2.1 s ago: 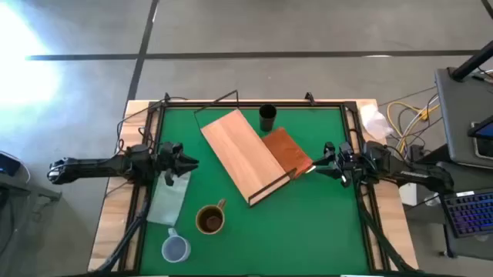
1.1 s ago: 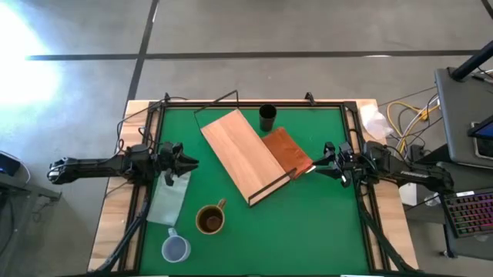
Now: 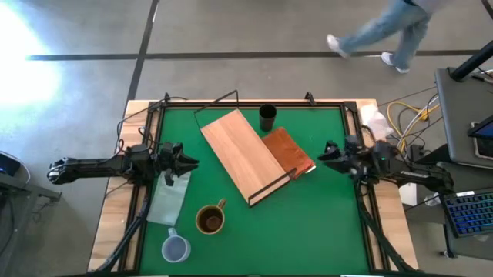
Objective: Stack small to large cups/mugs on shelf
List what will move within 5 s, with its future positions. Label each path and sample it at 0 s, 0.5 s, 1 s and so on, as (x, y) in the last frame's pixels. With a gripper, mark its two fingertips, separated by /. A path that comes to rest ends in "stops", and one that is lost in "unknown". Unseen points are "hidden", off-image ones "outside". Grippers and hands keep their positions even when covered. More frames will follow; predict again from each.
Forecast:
small black cup: (267, 118) (267, 118) (267, 118) (267, 118) (267, 118) (267, 119) (267, 120) (262, 114) (254, 116) (238, 125) (233, 126)
robot's right gripper: (325, 161)/(320, 157) (293, 143)/(291, 138) (255, 112)/(258, 109) (278, 101)/(284, 97) (269, 108)/(277, 102) (270, 112)/(277, 107) (270, 116)/(274, 113) (266, 105)/(266, 105) (261, 99)/(261, 99) (242, 116)/(242, 116) (238, 117)/(238, 117)

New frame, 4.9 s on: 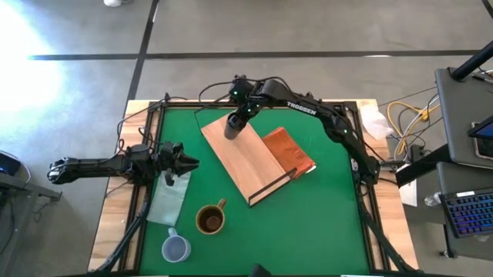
robot's left gripper: (199, 163)/(199, 166) (199, 163)/(199, 166) (199, 163)/(199, 166) (199, 163)/(199, 166) (198, 154)/(197, 157) (157, 121)/(154, 124) (196, 139)/(196, 143) (204, 174)/(204, 178) (206, 199)/(206, 204) (211, 205)/(212, 213) (211, 204)/(212, 212)
robot's right gripper: (239, 117)/(239, 117) (235, 117)/(237, 116) (233, 120)/(236, 117) (234, 114)/(237, 110) (236, 107)/(239, 103) (235, 110)/(238, 106) (242, 119)/(245, 114) (276, 127)/(282, 121) (276, 155)/(283, 146) (283, 172)/(290, 163) (288, 172)/(295, 163)

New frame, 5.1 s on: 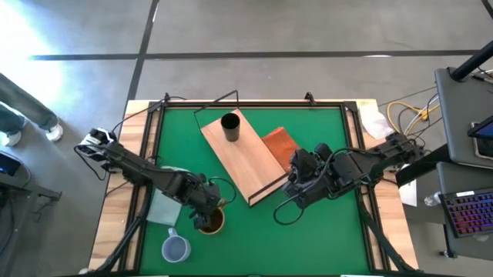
brown mug: (210, 219) (212, 211) (227, 167) (239, 153) (243, 151) stops
robot's left gripper: (211, 204)/(212, 212) (214, 203)/(214, 204) (227, 151)/(227, 151) (239, 141)/(239, 142) (245, 140)/(245, 140) (247, 135)/(247, 139) (233, 138)/(233, 143) (225, 151)/(227, 155) (231, 148)/(233, 152) (228, 145)/(230, 148) (226, 147)/(229, 151)
robot's right gripper: (289, 171)/(296, 163) (289, 169)/(297, 161) (289, 168)/(297, 163) (287, 168)/(293, 165) (275, 165)/(276, 164) (274, 164)/(274, 164) (273, 160)/(274, 160) (268, 148)/(268, 148) (269, 145)/(269, 145) (270, 149)/(270, 149) (263, 142)/(263, 142)

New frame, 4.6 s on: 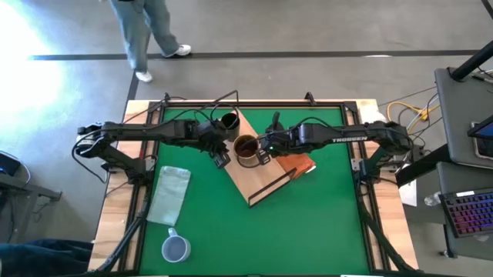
light blue mug: (176, 248) (176, 248) (176, 248) (176, 248) (176, 248) (176, 248) (176, 248) (176, 248) (177, 245) (190, 228) (216, 190)
robot's left gripper: (227, 145)/(229, 149) (227, 147)/(229, 150) (227, 145)/(229, 148) (227, 146)/(229, 149) (206, 175)/(207, 179) (176, 216)/(177, 220) (156, 244)/(160, 247) (164, 249)/(168, 251) (167, 246)/(168, 247) (183, 223)/(183, 223) (212, 174)/(212, 174)
robot's right gripper: (268, 149)/(268, 149) (259, 143)/(259, 143) (258, 149)/(258, 149) (265, 154)/(265, 154) (271, 155)/(275, 152) (275, 164)/(282, 158) (276, 165)/(283, 159) (277, 166)/(284, 160) (277, 166)/(284, 161) (279, 171)/(286, 166) (282, 174)/(288, 170)

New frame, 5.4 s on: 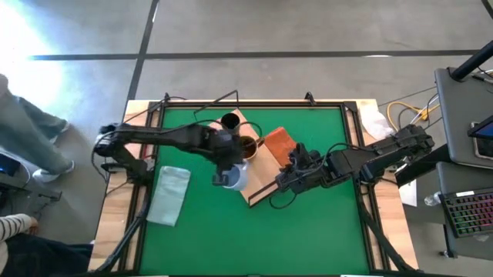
light blue mug: (235, 177) (243, 177) (251, 176) (258, 174) (262, 173) (263, 174) stops
robot's left gripper: (234, 165)/(234, 165) (252, 165)/(252, 165) (257, 166)/(257, 166) (263, 162)/(262, 166) (261, 152)/(261, 157) (247, 177)/(249, 181) (253, 176)/(253, 177) (252, 178)/(252, 178) (253, 175)/(253, 176) (254, 173)/(254, 173) (253, 181)/(253, 181)
robot's right gripper: (280, 170)/(284, 167) (280, 169)/(284, 167) (278, 170)/(282, 167) (278, 169)/(282, 166) (279, 169)/(283, 166) (282, 158)/(283, 158) (280, 155)/(280, 155) (276, 161)/(276, 161) (272, 168)/(272, 168) (281, 170)/(281, 169) (275, 161)/(275, 161)

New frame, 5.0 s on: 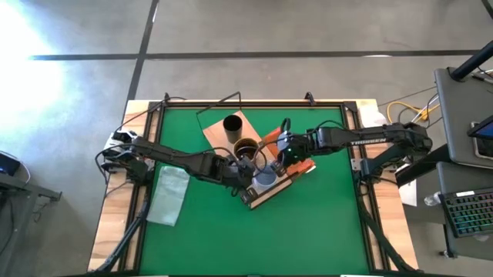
robot's left gripper: (253, 181)/(253, 181) (254, 178)/(254, 178) (255, 176)/(255, 176) (251, 180)/(251, 180) (251, 179)/(251, 179) (251, 179)/(251, 179) (243, 173)/(243, 173) (231, 184)/(231, 185) (201, 158)/(200, 159) (190, 168)/(190, 168) (192, 177)/(192, 177)
robot's right gripper: (275, 161)/(275, 161) (273, 170)/(273, 170) (279, 175)/(279, 175) (281, 169)/(281, 169) (276, 173)/(276, 173) (276, 175)/(276, 175) (274, 157)/(274, 157) (300, 172)/(300, 172) (325, 161)/(325, 161) (328, 168)/(328, 168) (327, 167)/(327, 167)

